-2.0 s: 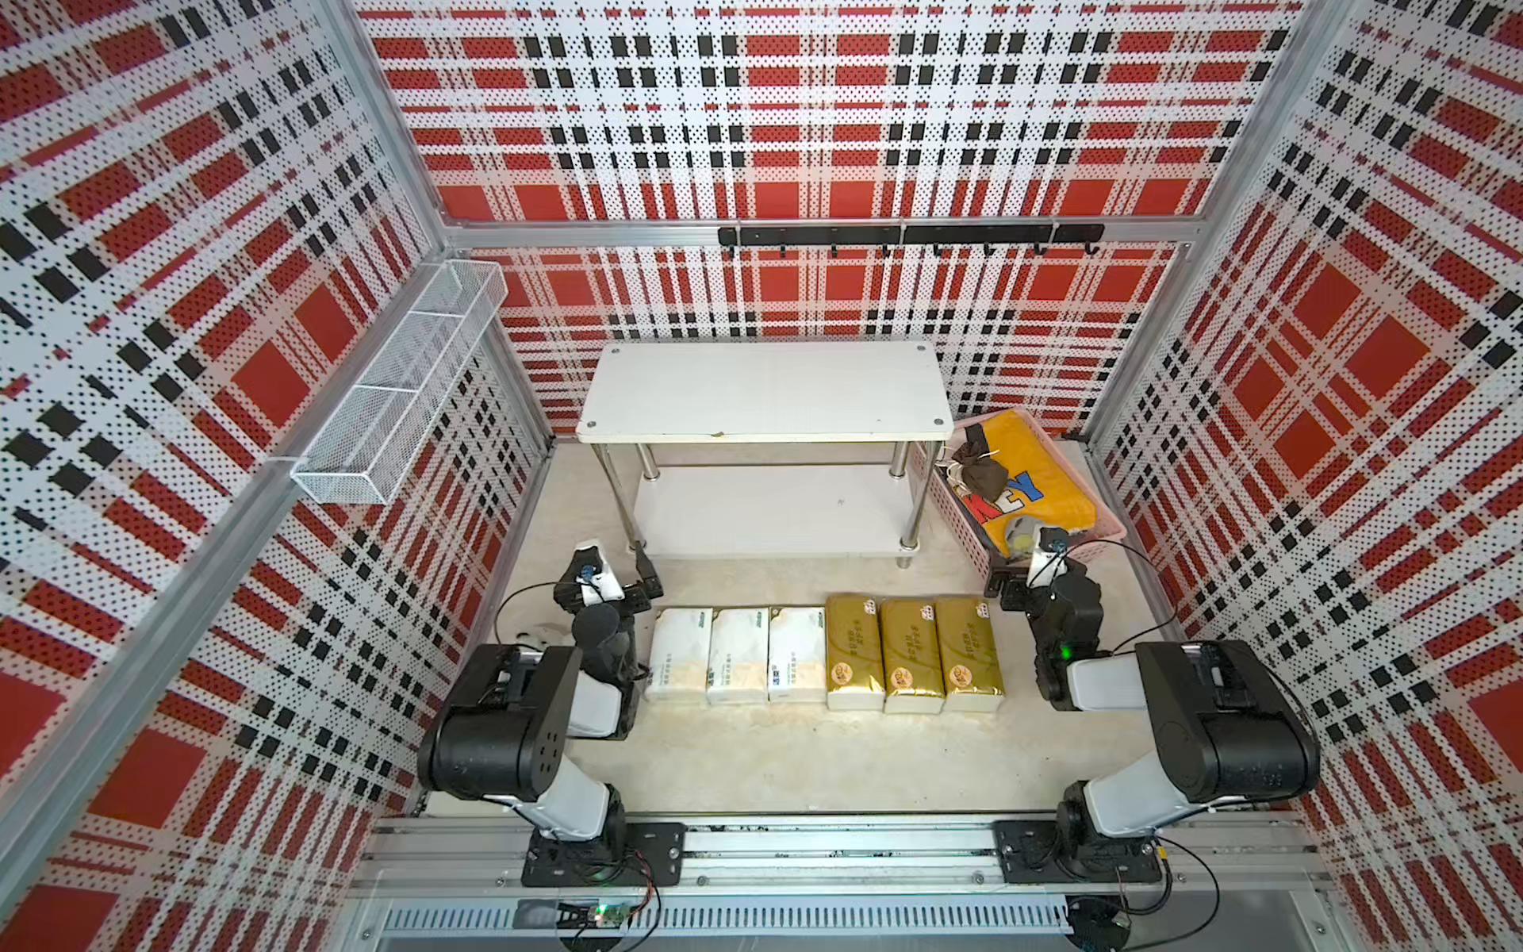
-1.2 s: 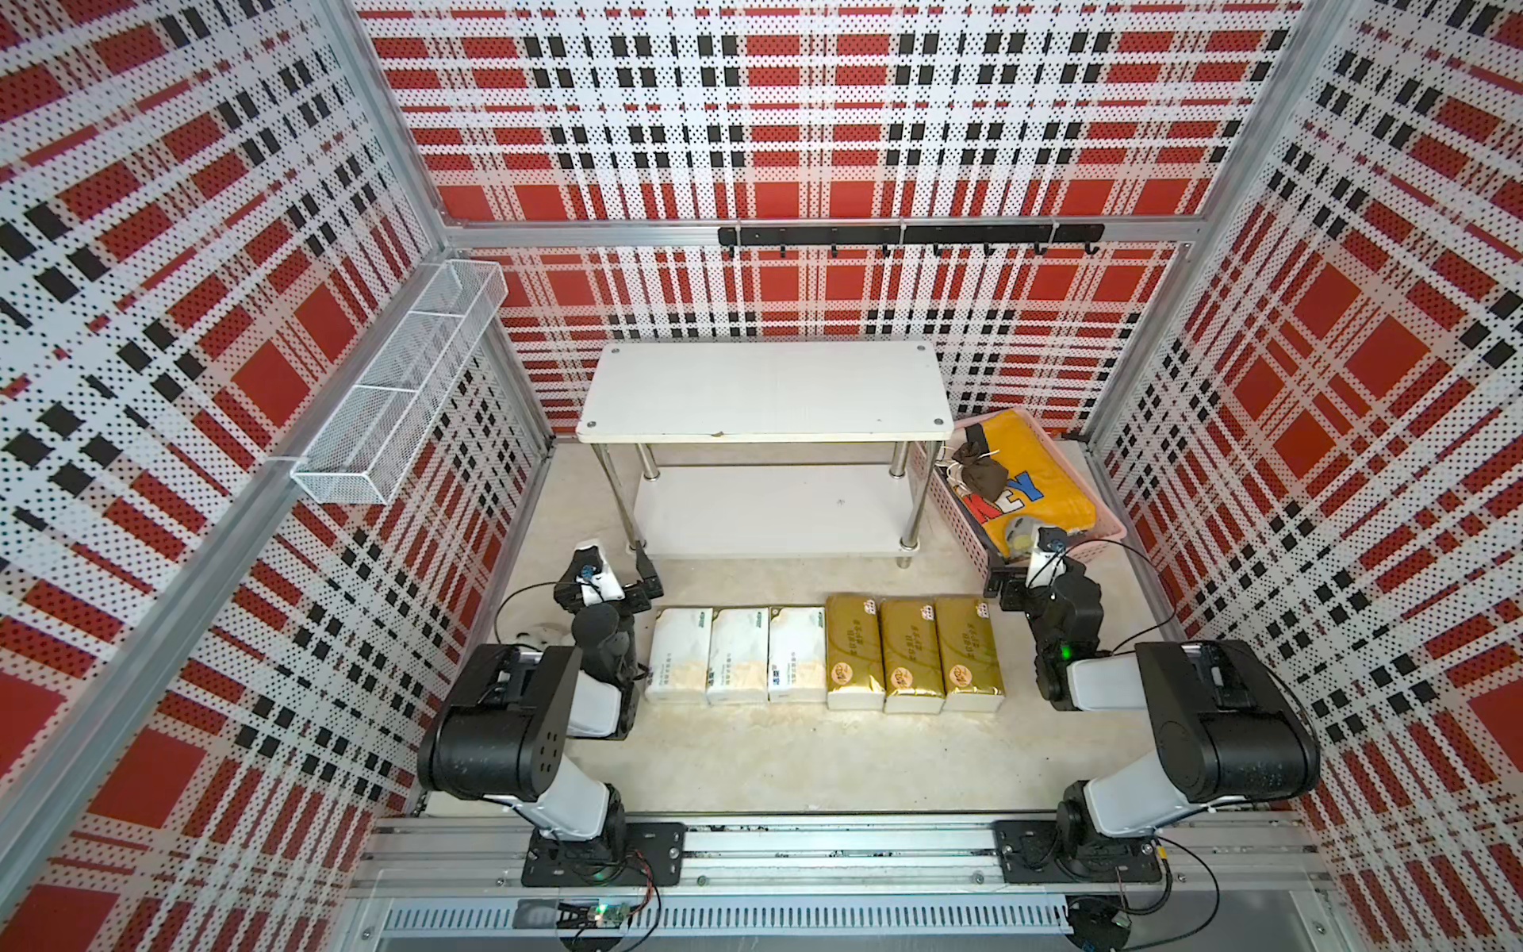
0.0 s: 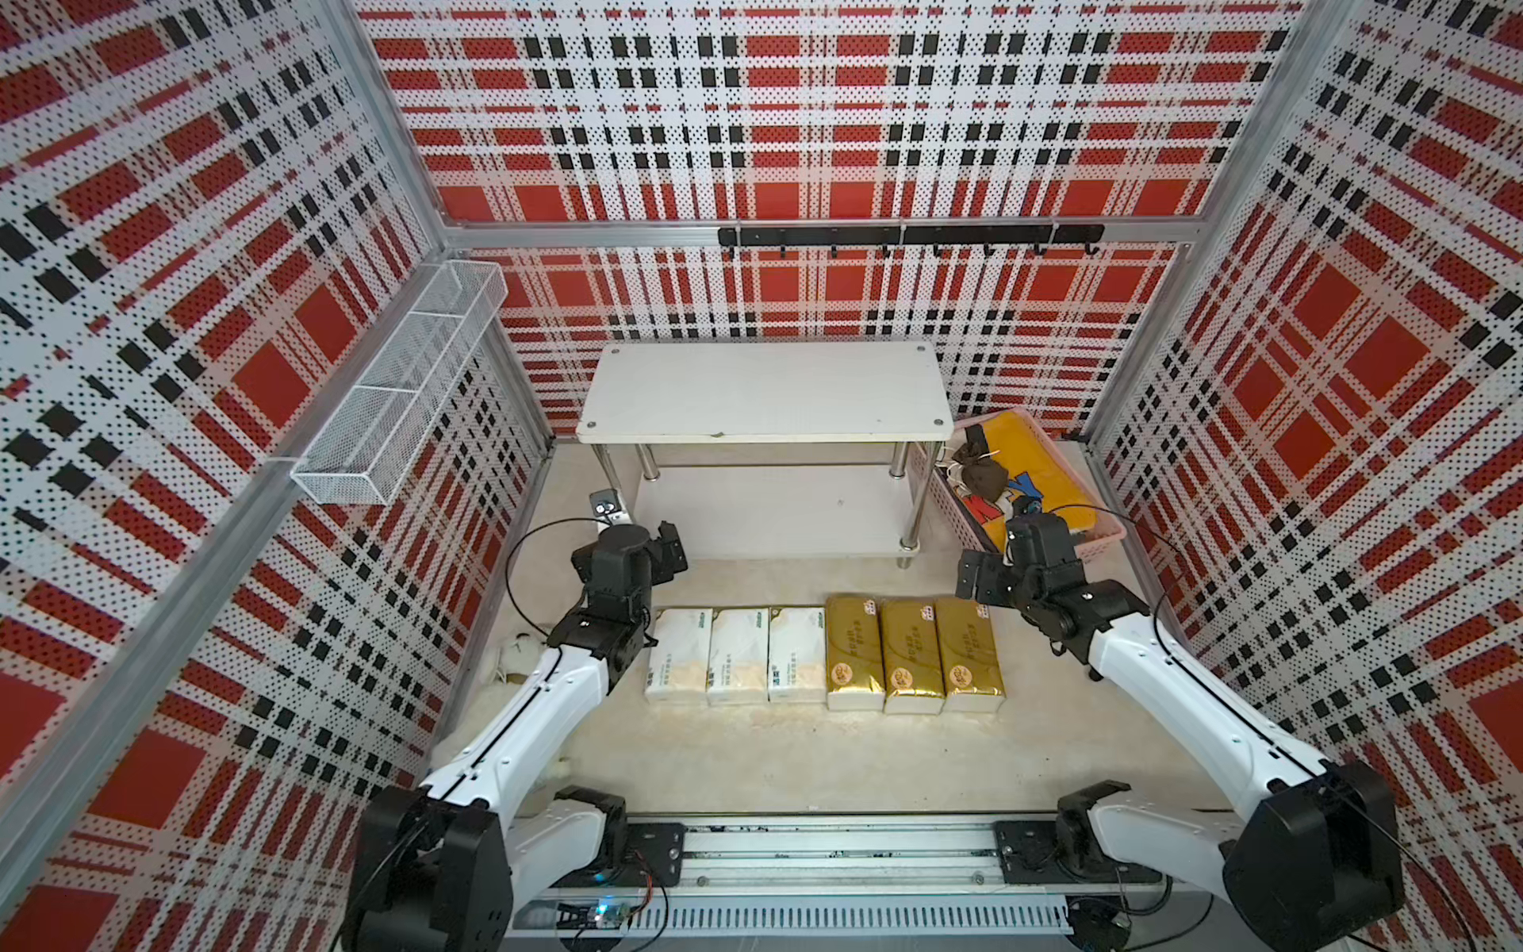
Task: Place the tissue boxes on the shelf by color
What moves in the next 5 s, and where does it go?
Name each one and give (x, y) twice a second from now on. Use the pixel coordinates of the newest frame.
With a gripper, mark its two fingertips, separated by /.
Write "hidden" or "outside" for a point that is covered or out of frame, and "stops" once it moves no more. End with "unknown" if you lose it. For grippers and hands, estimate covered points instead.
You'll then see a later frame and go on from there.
gold tissue pack: (968, 652) (968, 652) (968, 652) (968, 652) (968, 652) (969, 652) (972, 651) (976, 645) (981, 621) (954, 605) (923, 595)
robot's left gripper: (602, 543)/(664, 525) (596, 565)/(656, 543) (599, 576)/(657, 553) (600, 572)/(658, 548) stops
robot's right gripper: (960, 565)/(1022, 572) (949, 621)/(1011, 631) (946, 628)/(1008, 637) (941, 633)/(1003, 640) (940, 646)/(1001, 652) (939, 651)/(998, 656) (942, 655)/(996, 659) (948, 648)/(1001, 651) (952, 625)/(1004, 626) (930, 610)/(982, 606) (902, 604)/(953, 597)

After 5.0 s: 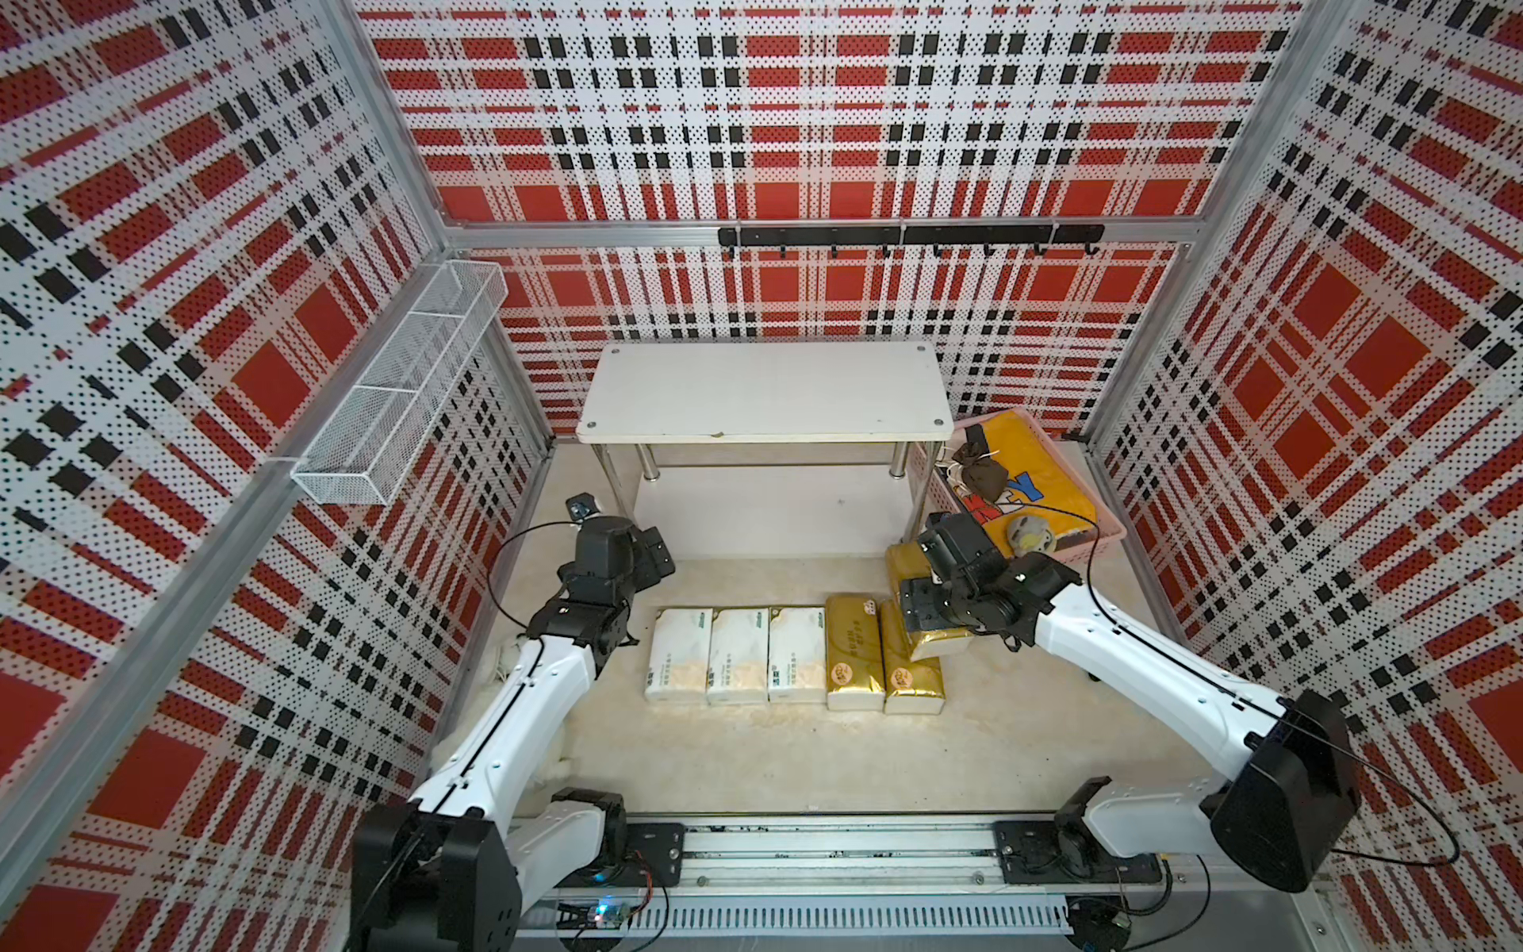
gold tissue pack: (926, 597) (887, 561) (862, 541) (852, 528) (855, 523) (856, 516) (855, 508) stops
robot's right gripper: (903, 604)/(955, 598) (863, 566)/(911, 560) (841, 545)/(887, 540) (829, 534)/(875, 530) (832, 526)/(878, 523) (833, 516)/(879, 515) (833, 507)/(880, 508) (833, 497)/(879, 498) stops

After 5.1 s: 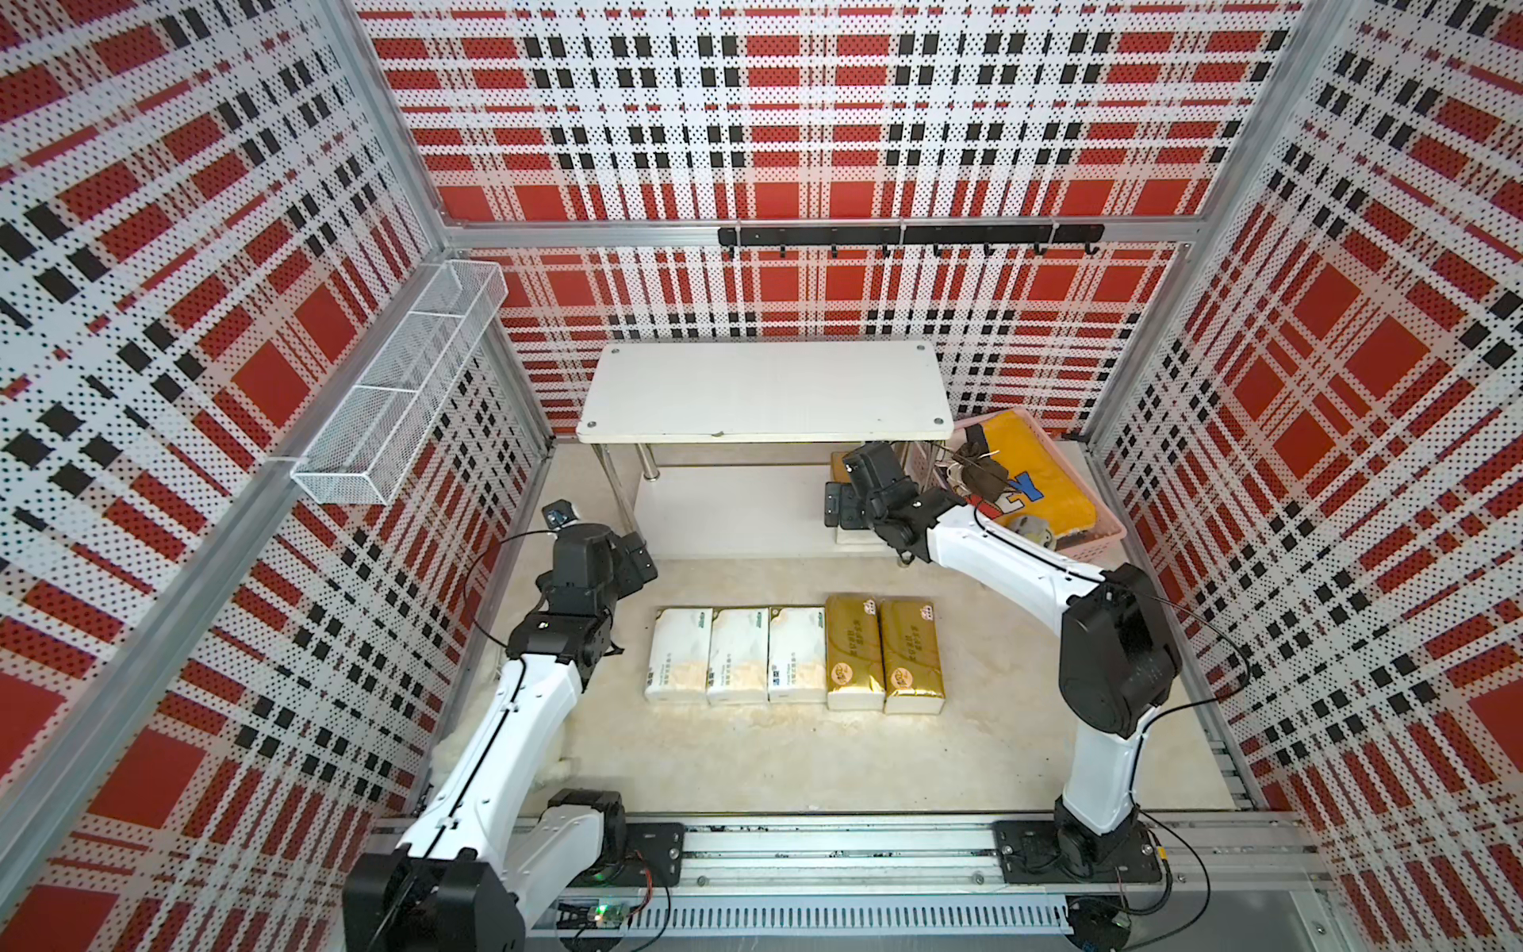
gold tissue pack: (911, 654) (911, 654) (911, 654) (911, 654) (911, 654) (912, 654) (914, 654) (917, 654) (921, 651) (915, 630) (892, 609)
robot's left gripper: (573, 572)/(633, 544) (589, 570)/(651, 546) (600, 569)/(661, 547) (617, 561)/(679, 543) (615, 560)/(677, 541) stops
robot's right gripper: (833, 496)/(890, 496) (841, 535)/(902, 533) (891, 604)/(953, 605) (890, 651)/(951, 650) (888, 665)/(950, 663) (883, 665)/(944, 663) (882, 673)/(942, 671) (886, 675)/(942, 673) (895, 670)/(948, 668) (894, 652)/(948, 650) (875, 637)/(929, 630)

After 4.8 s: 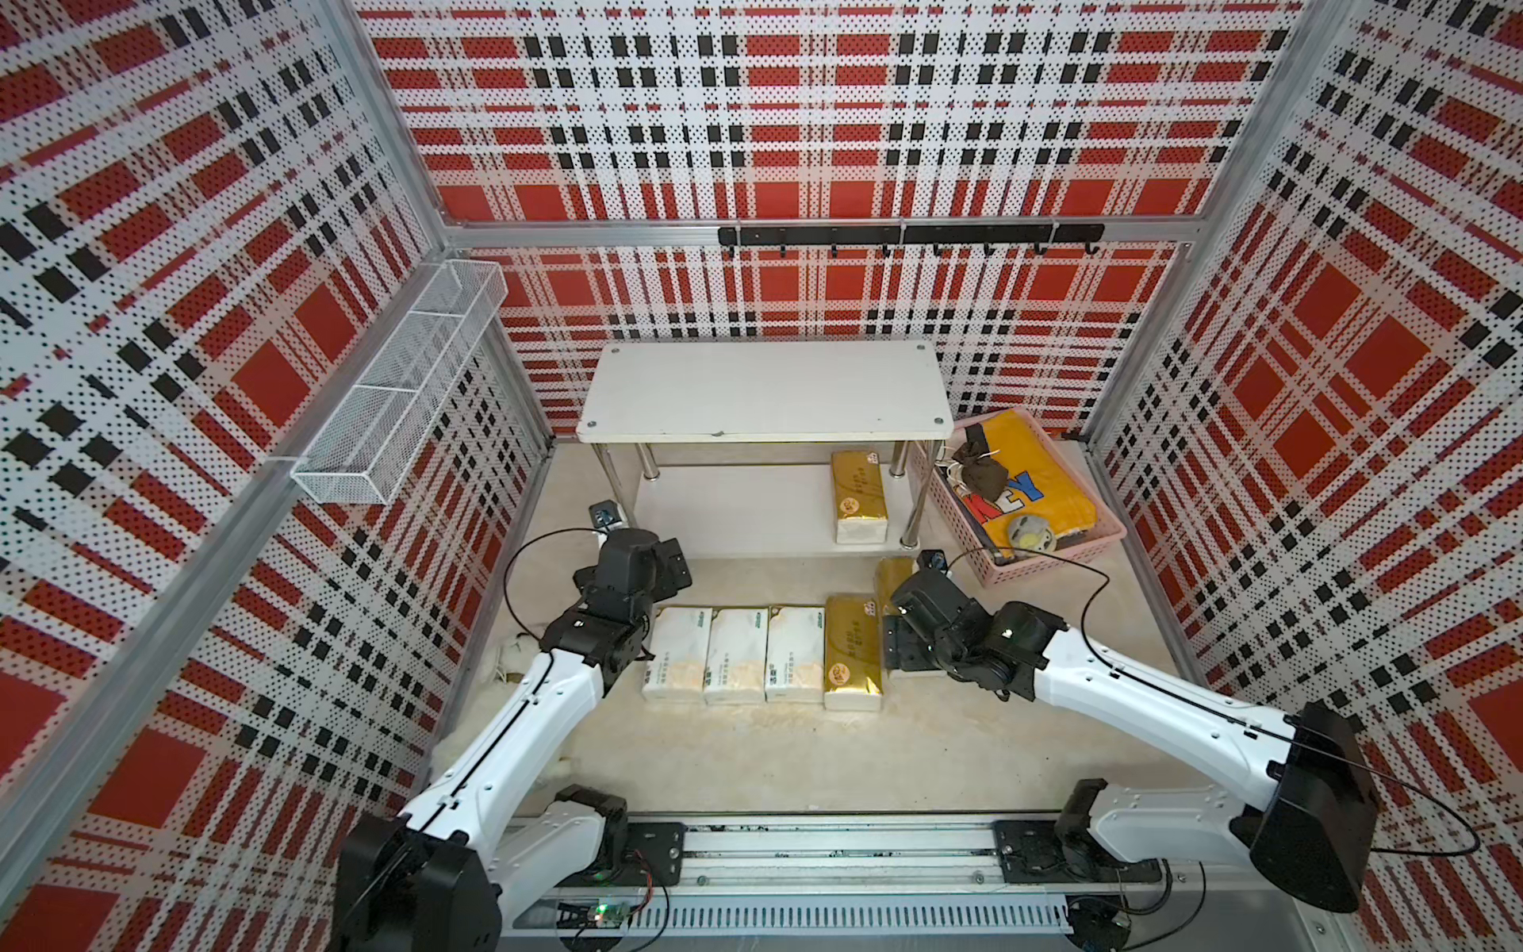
gold tissue pack: (909, 616) (873, 600) (839, 583) (807, 564) (779, 540) (759, 517) (768, 503) stops
robot's right gripper: (886, 637)/(940, 635) (853, 624)/(907, 614) (819, 608)/(870, 597) (784, 585)/(835, 575) (752, 567)/(803, 559) (739, 539)/(790, 533) (745, 517)/(793, 514) (748, 510)/(795, 508) (748, 513)/(797, 512) (743, 501)/(795, 501) (748, 496)/(796, 499)

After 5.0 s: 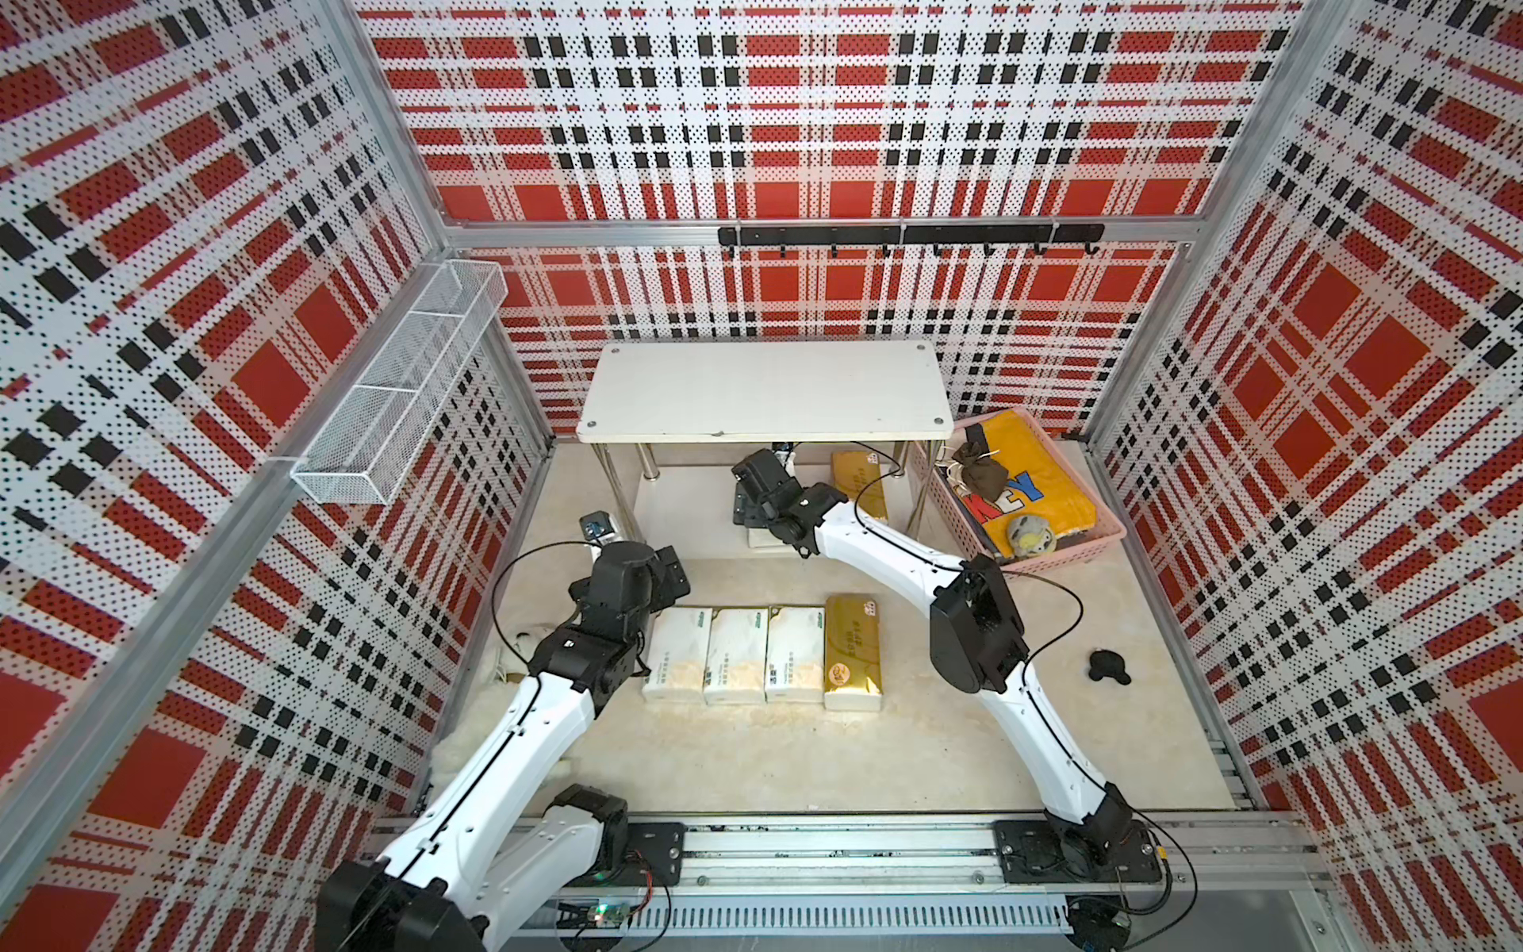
robot's left gripper: (606, 577)/(668, 554) (602, 581)/(664, 557) (602, 581)/(664, 557) (613, 577)/(676, 557) (675, 577)/(738, 564) (784, 609)/(849, 611) (838, 643)/(901, 653) (843, 649)/(906, 659) (833, 657)/(897, 665) stops
robot's right gripper: (748, 496)/(796, 499) (745, 500)/(799, 503) (743, 484)/(798, 488) (751, 488)/(808, 489) (776, 512)/(835, 511) (851, 560)/(915, 559) (912, 602)/(978, 604) (932, 610)/(997, 615) (936, 606)/(1001, 613) (931, 599)/(996, 606) (931, 593)/(995, 601)

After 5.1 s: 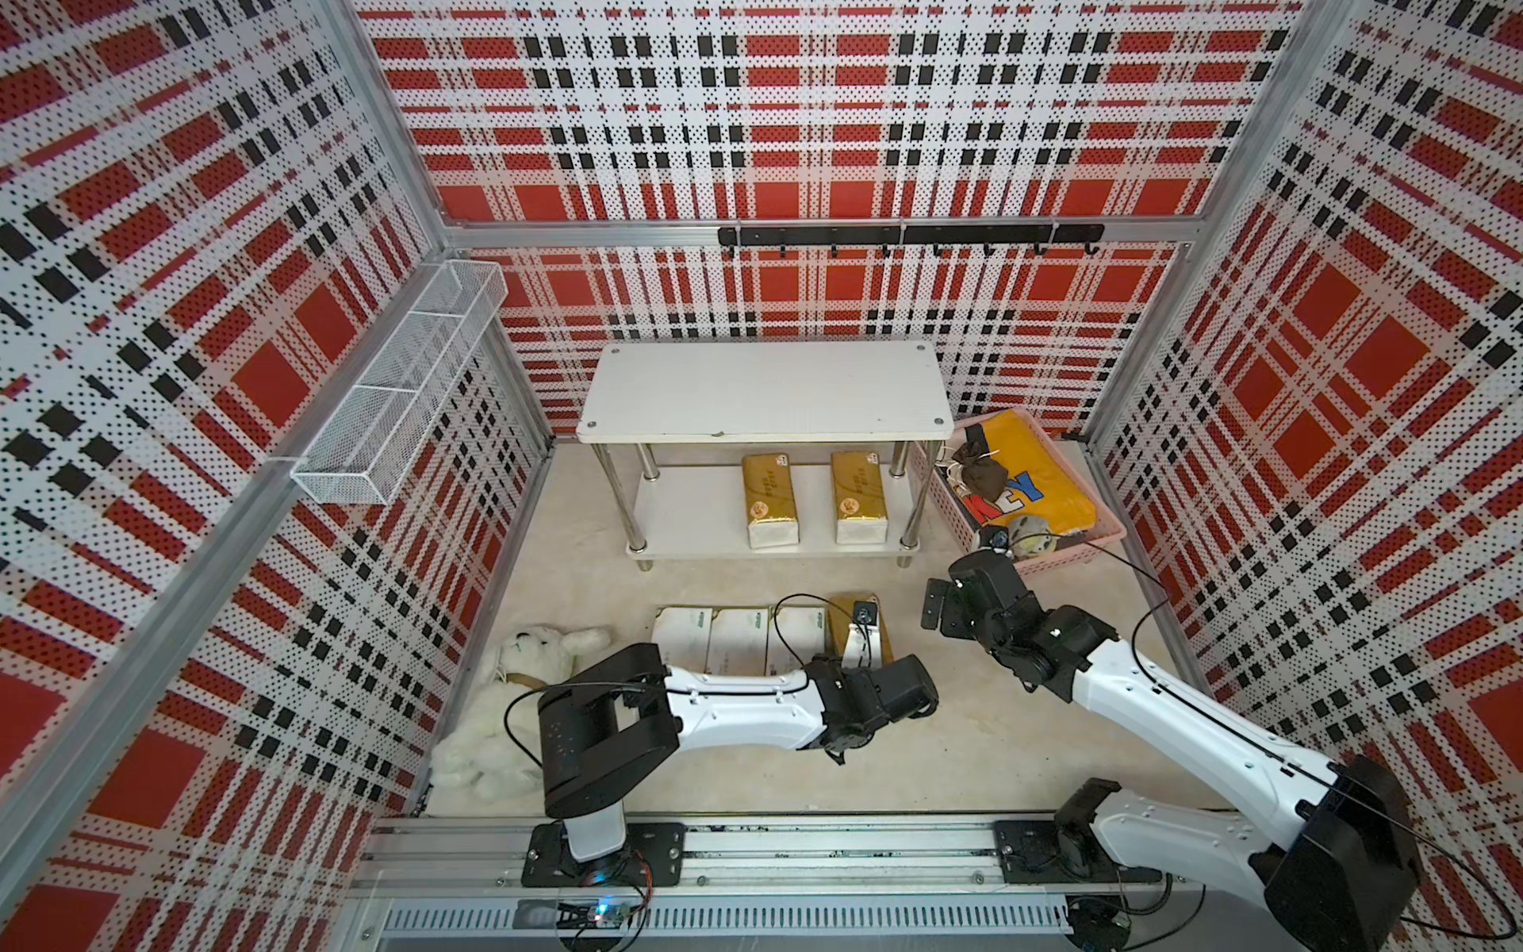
gold tissue pack: (861, 652) (863, 650) (867, 648) (870, 646) (870, 641) (866, 625) (836, 597) (769, 571) (704, 558) (682, 544) (681, 529)
robot's left gripper: (837, 664)/(899, 671) (838, 664)/(901, 667) (844, 667)/(906, 667) (841, 677)/(897, 680) (844, 676)/(891, 680) (851, 660)/(901, 662) (813, 631)/(862, 630) (746, 612)/(795, 609) (670, 595)/(718, 589) (655, 580)/(702, 578) (657, 559)/(700, 556)

